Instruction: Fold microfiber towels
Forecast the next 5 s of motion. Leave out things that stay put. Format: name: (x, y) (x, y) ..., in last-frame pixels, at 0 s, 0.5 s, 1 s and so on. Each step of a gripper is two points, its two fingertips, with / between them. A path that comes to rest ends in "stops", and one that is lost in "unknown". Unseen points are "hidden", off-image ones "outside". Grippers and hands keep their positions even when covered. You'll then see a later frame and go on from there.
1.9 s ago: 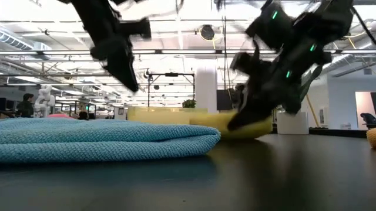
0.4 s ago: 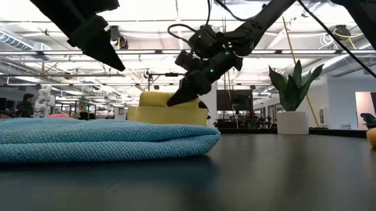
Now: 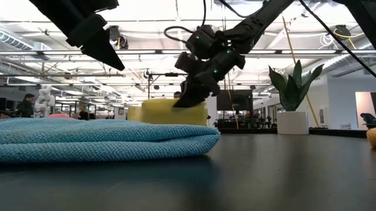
yellow microfiber towel: (175, 113) (176, 128) (176, 128) (181, 129) (182, 129) (182, 129) (186, 129) (192, 129) (192, 129) (188, 128) (184, 123)
translucent yellow plastic bin: (167, 121) (172, 121) (172, 121) (178, 122) (179, 123) (179, 123) (182, 123) (187, 123) (187, 123) (181, 121) (172, 117)
left gripper: (122, 70)/(124, 68) (122, 70)/(125, 68) (127, 66)/(130, 64) (127, 66)/(130, 64) (132, 91)/(135, 89) (141, 102)/(149, 96) (149, 124)/(156, 117) (172, 101)/(174, 99) (157, 111)/(164, 106) (153, 128)/(161, 124) (168, 124)/(171, 122)
right gripper: (173, 107)/(179, 101) (176, 105)/(179, 104) (183, 121)/(187, 121) (178, 96)/(181, 95) (185, 109)/(188, 110) (222, 119)/(225, 121) (260, 81)/(262, 84) (271, 64)/(273, 67) stops

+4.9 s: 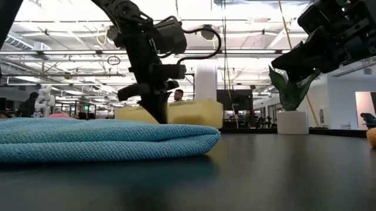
yellow microfiber towel: (182, 125) (192, 118) (193, 126) (192, 130) stops
translucent yellow plastic bin: (170, 118) (180, 110) (184, 119) (186, 123) (186, 123) (184, 123) stops
left gripper: (163, 127)/(166, 124) (187, 116)/(190, 114) (190, 117)/(192, 115) (186, 111)/(189, 109) (179, 116)/(182, 114) (184, 124)/(187, 122) (190, 126)/(195, 124) (191, 126)/(196, 124) (191, 127)/(198, 124) (175, 125)/(182, 122) (181, 127)/(188, 125)
right gripper: (271, 62)/(274, 66) (271, 62)/(274, 66) (270, 66)/(272, 70) (257, 85)/(259, 89) (247, 107)/(250, 111) (237, 120)/(241, 123) (229, 125)/(233, 127) (229, 123)/(233, 126) (230, 122)/(233, 124) (236, 124)/(239, 126) (234, 122)/(237, 125)

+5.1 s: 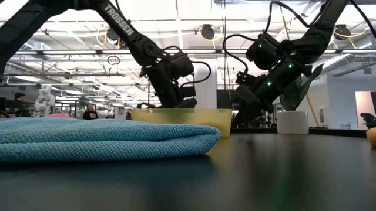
orange microfiber towel: (375, 138) (375, 138) (375, 138) (375, 138) (375, 138) (375, 138) (375, 138) (375, 137) (350, 129) (324, 121) (337, 131)
left gripper: (183, 127)/(190, 125) (190, 127)/(197, 124) (176, 119)/(180, 117) (155, 94)/(157, 92) (119, 56)/(122, 54) (80, 93)/(86, 90) (137, 91)/(140, 88) (141, 103)/(144, 98) (140, 100)/(144, 95) (140, 97)/(143, 92) (142, 94)/(145, 89)
right gripper: (233, 122)/(236, 124) (229, 120)/(233, 122) (235, 122)/(238, 124) (236, 117)/(240, 119) (234, 90)/(237, 92) (258, 80)/(261, 83) (340, 84)/(344, 85) (375, 130)/(375, 128) (328, 115)/(330, 115) (281, 100)/(284, 102) (306, 119)/(305, 117)

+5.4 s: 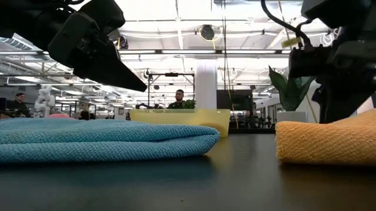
orange microfiber towel: (347, 139) (331, 133) (241, 79) (257, 115) (275, 140) (275, 140) (259, 127) (256, 127) (257, 130) stops
left gripper: (144, 92)/(147, 87) (144, 92)/(147, 87) (143, 92)/(146, 88) (144, 92)/(147, 88) (146, 92)/(149, 88) (146, 93)/(149, 88) (162, 61)/(165, 57) (195, 78)/(198, 73) (218, 98)/(221, 94) (220, 99)/(224, 95) (226, 96)/(229, 91)
right gripper: (326, 135)/(322, 129) (293, 103)/(290, 100) (262, 19)/(263, 18) (306, 78)/(289, 66) (277, 110)/(269, 102) (245, 124)/(243, 120) (229, 82)/(230, 78) (226, 80)/(226, 77) (228, 94)/(227, 90) (234, 103)/(233, 99) (237, 101)/(235, 97)

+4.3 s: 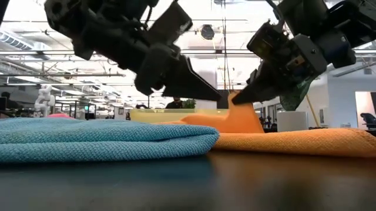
orange microfiber towel: (258, 132) (258, 132) (258, 131) (258, 131) (258, 131) (227, 113) (222, 110) (217, 108) (211, 81) (225, 63) (237, 77)
left gripper: (218, 101)/(222, 97) (224, 97)/(227, 92) (229, 94)/(233, 88) (245, 107)/(240, 101) (241, 105)/(241, 101) (161, 47)/(162, 43) (153, 48)/(154, 44) (145, 49)/(146, 45) (138, 28)/(140, 25) outside (145, 26)/(148, 23)
right gripper: (233, 104)/(232, 100) (236, 102)/(234, 98) (239, 100)/(237, 96) (237, 97)/(236, 93) (240, 84)/(234, 81) (284, 74)/(274, 52) (295, 81)/(288, 66) (306, 89)/(303, 80) (298, 59)/(298, 55) outside outside

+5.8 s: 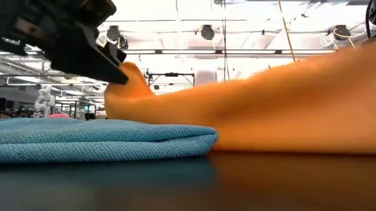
orange microfiber towel: (258, 114) (241, 133) (232, 143) (241, 141) (250, 142) (258, 146) (266, 151) (272, 152) (271, 151) (269, 150) (268, 149)
blue microfiber towel: (94, 141) (94, 141) (90, 140) (71, 138) (60, 137) stops
left gripper: (126, 81)/(128, 77) (60, 77)/(72, 73) (15, 87)/(34, 78) (7, 113)/(17, 108) (26, 129)/(31, 126) (88, 128)/(92, 125) (149, 127)/(153, 124) (175, 131)/(180, 127) (160, 137)/(169, 132) stops
right gripper: (375, 56)/(375, 52) (333, 75)/(323, 59) (287, 88)/(275, 68) (277, 117)/(272, 108) (279, 131)/(277, 128) (296, 122)/(294, 118) (314, 112)/(311, 109) (304, 121)/(300, 117) (286, 134)/(283, 131) (282, 125)/(280, 121) (268, 117)/(265, 113)

